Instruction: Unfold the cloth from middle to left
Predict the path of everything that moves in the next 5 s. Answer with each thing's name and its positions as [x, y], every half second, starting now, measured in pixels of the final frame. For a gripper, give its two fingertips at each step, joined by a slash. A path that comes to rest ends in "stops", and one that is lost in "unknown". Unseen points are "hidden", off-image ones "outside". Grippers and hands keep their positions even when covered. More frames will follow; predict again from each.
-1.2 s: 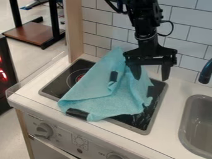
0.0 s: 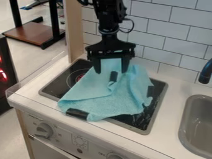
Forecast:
light blue cloth: [109, 89] [109, 89] [109, 89] [109, 89] [109, 90] [108, 90] [106, 89] [105, 88] stops
black robot gripper: [99, 74]/[124, 73] [99, 79]/[123, 78] [103, 82]/[120, 82] [108, 83]/[117, 83] [104, 80]/[111, 80] [90, 71]/[97, 71] [73, 71]/[80, 72] [57, 73]/[65, 74] [55, 73]/[62, 74] [52, 76]/[64, 74] [48, 70]/[69, 68]

